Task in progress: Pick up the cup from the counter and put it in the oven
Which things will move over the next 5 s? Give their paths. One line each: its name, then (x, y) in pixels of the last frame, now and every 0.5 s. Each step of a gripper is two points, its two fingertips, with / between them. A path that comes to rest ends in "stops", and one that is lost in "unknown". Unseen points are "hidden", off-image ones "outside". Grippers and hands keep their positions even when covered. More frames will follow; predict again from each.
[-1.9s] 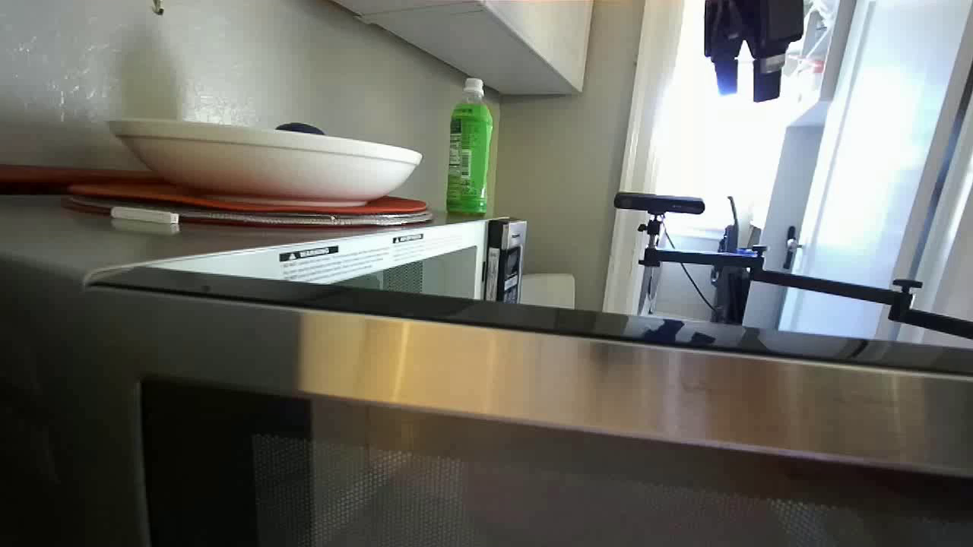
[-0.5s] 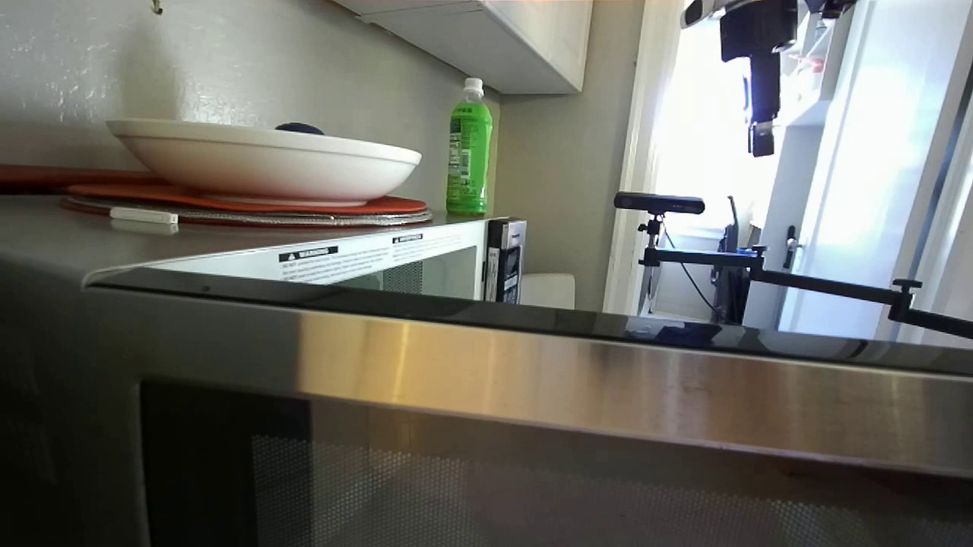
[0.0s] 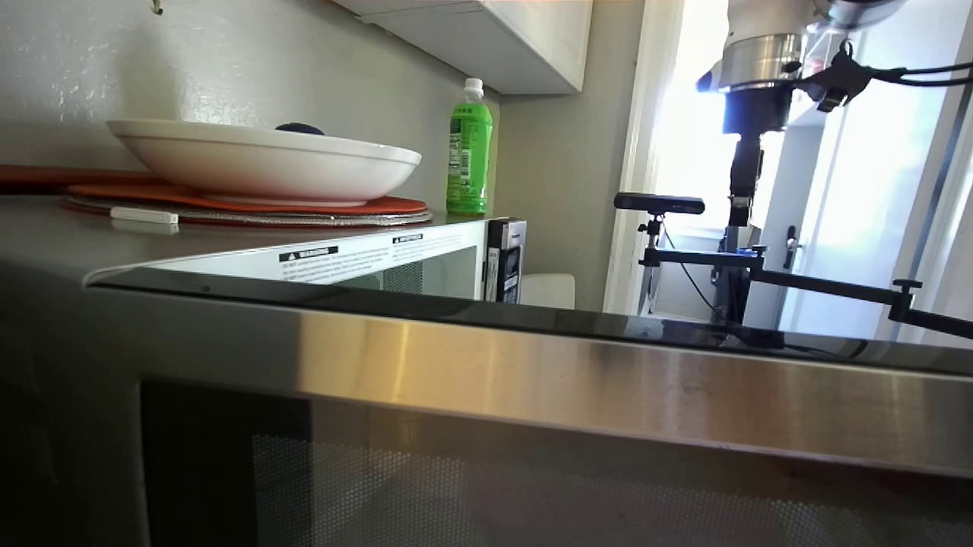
gripper: (741, 217)/(737, 225) (736, 254)/(728, 264) (744, 283)/(735, 292) (728, 306)/(720, 319) (723, 307)/(714, 320) (704, 329)/(691, 345) (706, 345)/(693, 362) (702, 362)/(686, 379) (703, 377)/(687, 396) (699, 386)/(683, 404) (696, 390)/(680, 407)

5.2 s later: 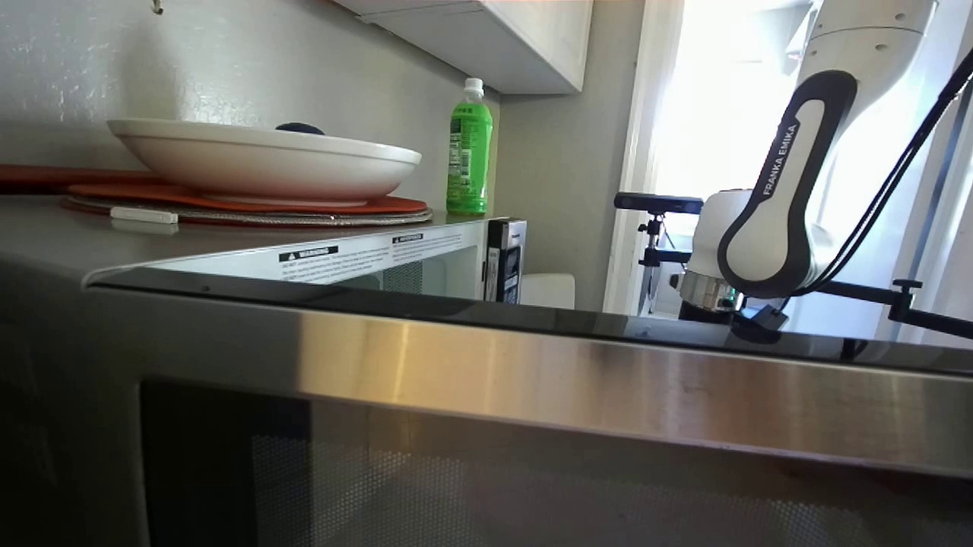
gripper: (693, 390)/(677, 407) (687, 393)/(671, 410) (678, 397)/(668, 408) (672, 392)/(663, 403) (636, 370)/(629, 382) (587, 353)/(580, 366) (559, 347)/(555, 362) (532, 341)/(529, 357) (521, 348)/(518, 364) stops

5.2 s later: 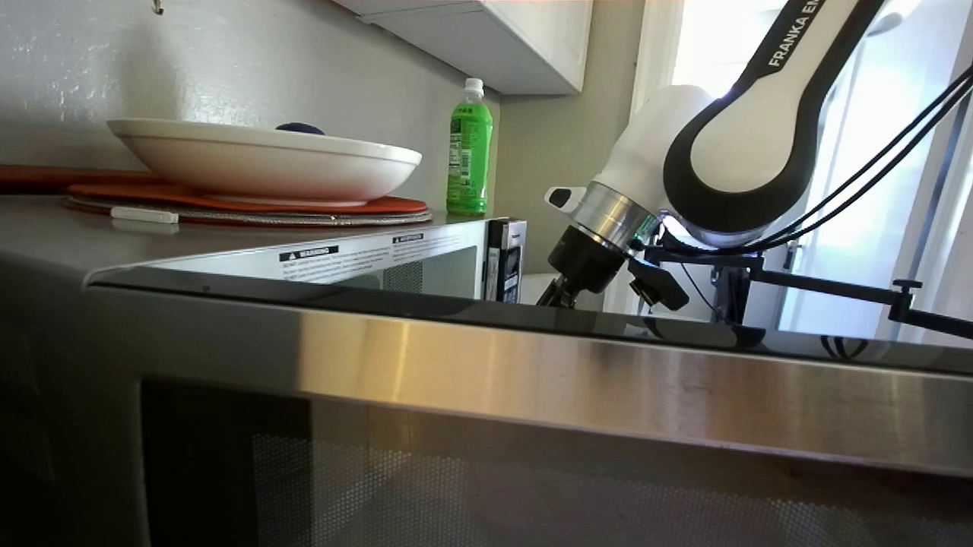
gripper: (518, 353)/(515, 368) (507, 353)/(502, 369) (467, 356)/(458, 373) (439, 360)/(428, 379) (424, 368)/(413, 389) (417, 367)/(405, 388) (410, 373)/(396, 394) (401, 370)/(385, 390) (390, 372)/(373, 392) (381, 375)/(364, 395) (380, 375)/(363, 395)

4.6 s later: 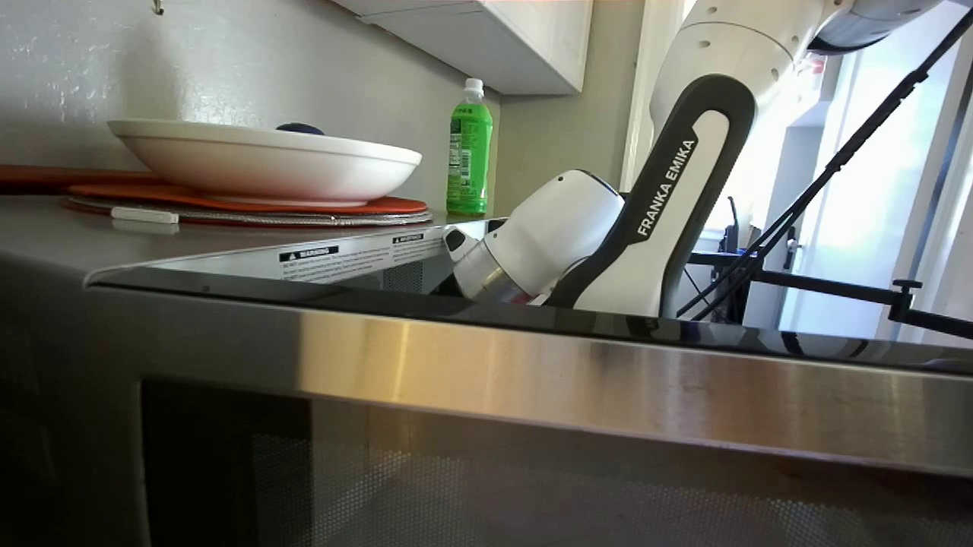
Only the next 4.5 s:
gripper: (381, 375)/(363, 395) (381, 374)/(363, 395) (390, 371)/(364, 405) (395, 360)/(370, 394) (422, 313)/(396, 344) (459, 320)/(438, 357) (490, 313)/(475, 345) (528, 287)/(527, 309) (583, 269)/(592, 282) (586, 270)/(596, 284)

